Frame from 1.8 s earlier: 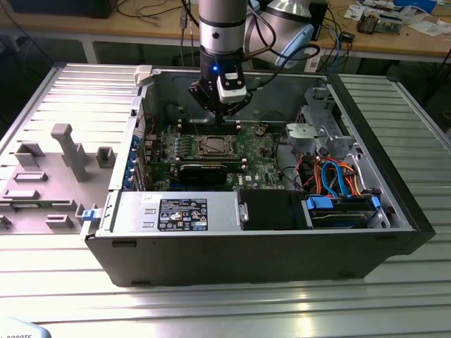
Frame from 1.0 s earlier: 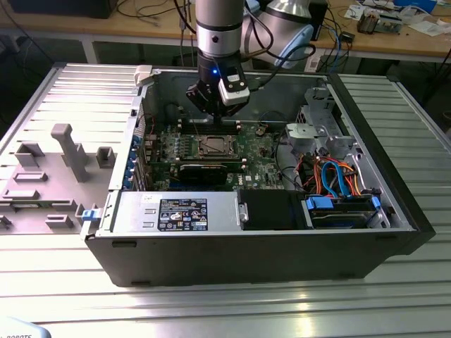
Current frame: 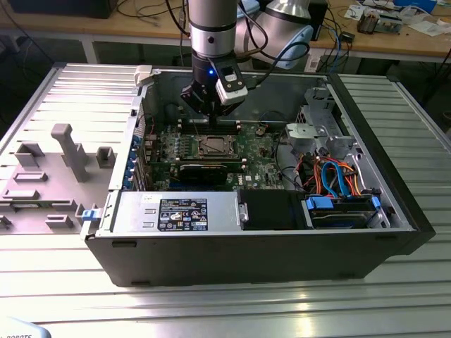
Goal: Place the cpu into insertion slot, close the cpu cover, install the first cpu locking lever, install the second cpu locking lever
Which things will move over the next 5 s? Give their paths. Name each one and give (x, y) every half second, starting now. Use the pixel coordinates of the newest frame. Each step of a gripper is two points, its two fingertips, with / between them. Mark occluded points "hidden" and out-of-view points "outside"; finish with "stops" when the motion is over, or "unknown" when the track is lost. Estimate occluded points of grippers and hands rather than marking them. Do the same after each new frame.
gripper: (213, 127)/(213, 127) (213, 127)/(213, 127) (211, 127)/(211, 127) (206, 127)/(206, 127) (197, 127)/(197, 127) (189, 127)/(189, 127) (185, 126)/(184, 126) (184, 123)/(184, 123) (184, 122)/(184, 122) stops

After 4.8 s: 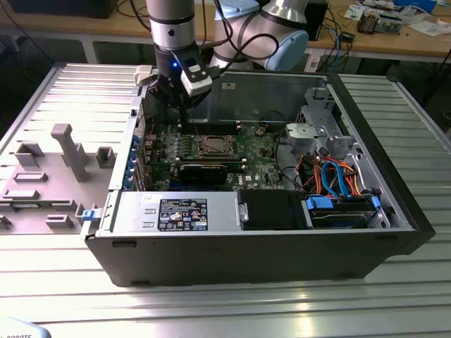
metal CPU locking lever: (194, 123) (195, 123) (195, 123) (196, 123) (198, 124) (201, 125) (205, 126) (208, 127) (210, 128) stops
gripper: (184, 120)/(184, 120) (185, 119)/(185, 119) (187, 118)/(187, 118) (190, 118)/(190, 118) (193, 118)/(192, 118) (193, 118)/(193, 118) (193, 118)/(193, 118) (197, 118)/(197, 118) (201, 118)/(201, 118) (204, 119)/(204, 119) (207, 121)/(207, 121)

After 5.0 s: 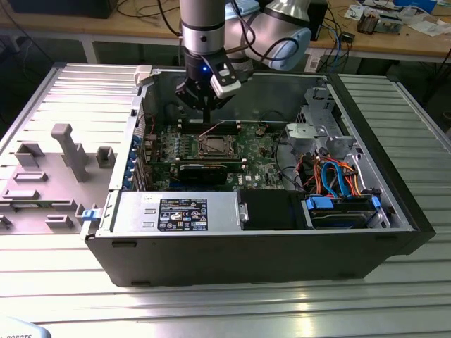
gripper: (207, 121)/(207, 121) (209, 122)/(209, 122) (210, 123)/(210, 123) (212, 124)/(212, 124) (213, 123)/(213, 123) (216, 124)/(215, 124) (219, 126)/(219, 126) (221, 129)/(221, 129) (222, 131)/(222, 131) stops

